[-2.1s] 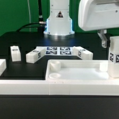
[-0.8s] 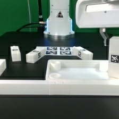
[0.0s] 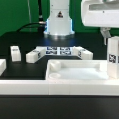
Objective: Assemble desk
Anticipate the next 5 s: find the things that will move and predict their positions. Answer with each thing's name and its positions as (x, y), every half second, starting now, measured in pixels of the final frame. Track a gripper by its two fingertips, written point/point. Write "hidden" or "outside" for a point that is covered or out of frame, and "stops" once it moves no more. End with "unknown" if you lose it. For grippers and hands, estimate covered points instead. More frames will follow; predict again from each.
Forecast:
gripper: (111, 45)/outside (117, 45)/outside (113, 44)/outside (111, 45)/outside (107, 46)/outside (106, 48)/outside (112, 48)/outside (112, 48)/outside (113, 48)/outside (115, 47)/outside (114, 47)/outside

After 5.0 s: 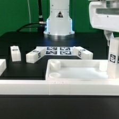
gripper: (114, 47)/outside (110, 47)/outside (106, 48)/outside (107, 49)/outside (112, 49)/outside (114, 49)/outside (112, 48)/outside (112, 48)/outside (113, 47)/outside (107, 47)/outside (107, 48)/outside

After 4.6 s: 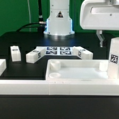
white desk leg: (115, 58) (115, 58) (115, 58) (115, 58) (115, 58) (115, 58) (112, 58) (112, 57) (111, 57) stops
white desk top: (83, 71) (83, 71) (83, 71) (83, 71) (82, 71) (82, 71) (80, 70) (79, 70) (78, 70) stops
gripper: (107, 47)/outside (107, 48)/outside (110, 50)/outside (112, 50)/outside (113, 50)/outside (113, 50)/outside (107, 49)/outside (101, 49)/(117, 51) (100, 43)/outside (98, 37)/outside (99, 38)/outside

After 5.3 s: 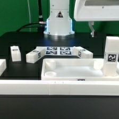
gripper: (97, 36)/(118, 36) (94, 37)/(116, 37) (87, 40)/(105, 38) (87, 41)/(106, 39) (83, 46)/(99, 44) (82, 47)/(97, 45) (82, 49)/(96, 46) (80, 51)/(94, 48) (80, 51)/(94, 47) (79, 51)/(93, 48) (79, 55)/(93, 52)

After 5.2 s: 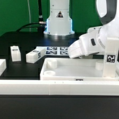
white desk leg: (83, 53) (83, 53) (82, 52) (79, 43) (79, 40) (77, 37) (76, 33) (73, 34) (64, 32) (58, 32) (54, 34)
gripper: (79, 55)/(93, 52) (83, 55)/(89, 53) (81, 52)/(88, 50) (77, 45)/(84, 44) (77, 41)/(84, 40) (76, 39)/(83, 38) (72, 28)/(81, 27) (68, 29)/(77, 29) (55, 21)/(65, 22) (51, 21)/(61, 22) (49, 23)/(60, 24)

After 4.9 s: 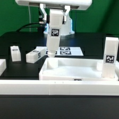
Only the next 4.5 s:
white desk leg: (110, 58) (110, 58) (110, 58) (110, 58) (110, 58) (105, 58) (103, 58) stops
white desk top: (78, 70) (78, 70) (78, 70) (78, 70) (78, 70) (74, 70) (72, 71) stops
white desk leg: (55, 33) (54, 40) (53, 47) (52, 50) (51, 52) (47, 52) (45, 52) stops
gripper: (49, 23)/(60, 23) (44, 30)/(55, 30) (47, 36)/(58, 36) (46, 39)/(57, 40) (45, 42)/(56, 42) (41, 42)/(52, 43) (40, 42)/(51, 43) (33, 41)/(58, 44) (29, 35)/(55, 37) (34, 36)/(59, 36)

